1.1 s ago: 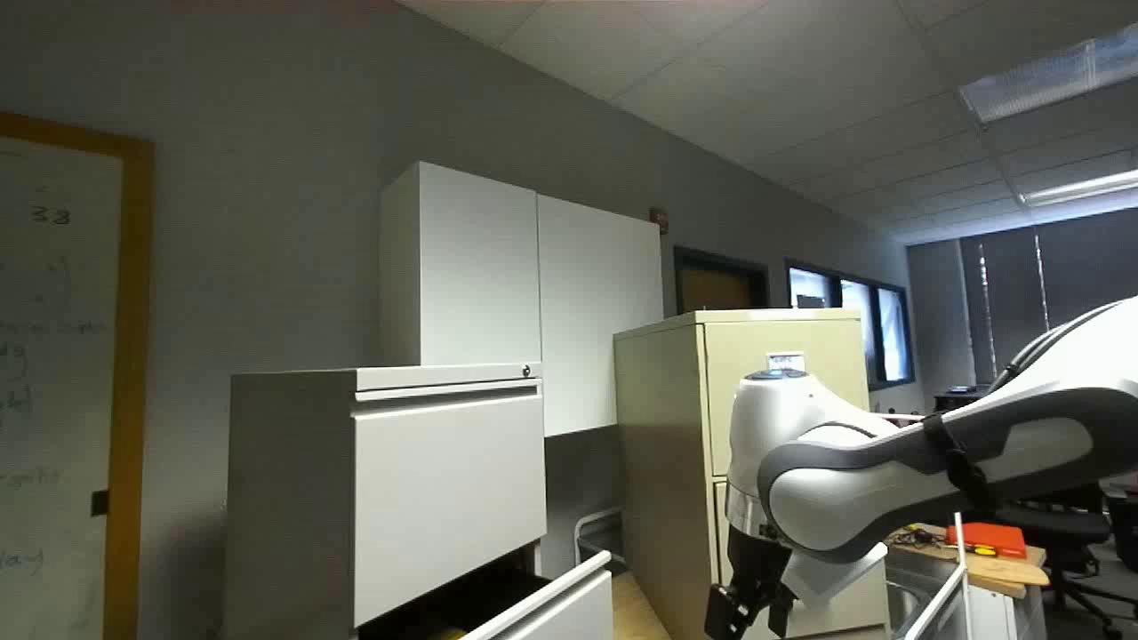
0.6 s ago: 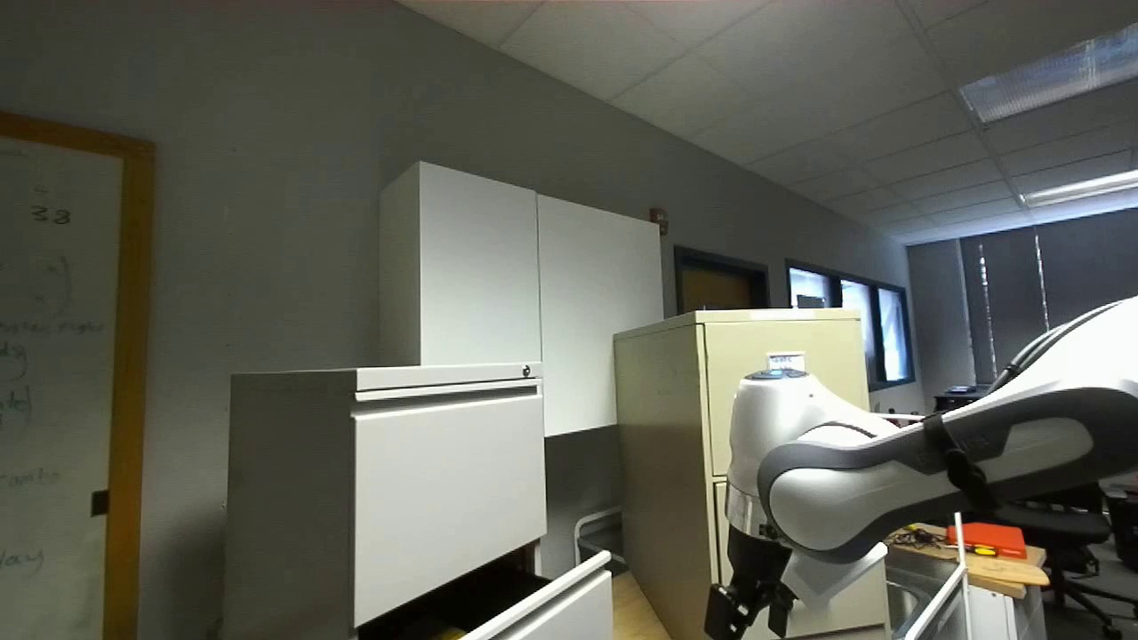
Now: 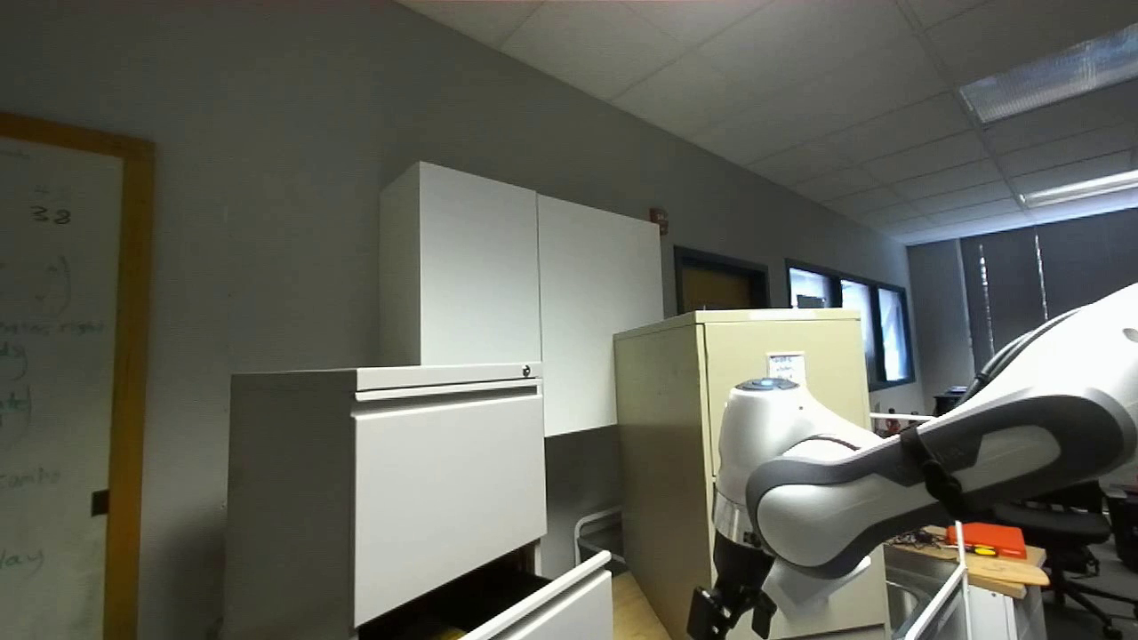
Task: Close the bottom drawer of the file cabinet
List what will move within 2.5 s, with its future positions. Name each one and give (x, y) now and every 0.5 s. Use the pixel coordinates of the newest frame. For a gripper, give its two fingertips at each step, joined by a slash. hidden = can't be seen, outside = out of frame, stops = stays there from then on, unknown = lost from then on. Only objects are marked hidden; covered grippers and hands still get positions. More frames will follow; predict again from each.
light gray file cabinet drawer: (537, 608) (537, 608) (535, 609) (517, 614) (485, 616) (466, 610)
gripper: (758, 634)/outside outside (635, 626)/(633, 626) outside (527, 638)/(526, 638) (479, 594)/(479, 593)

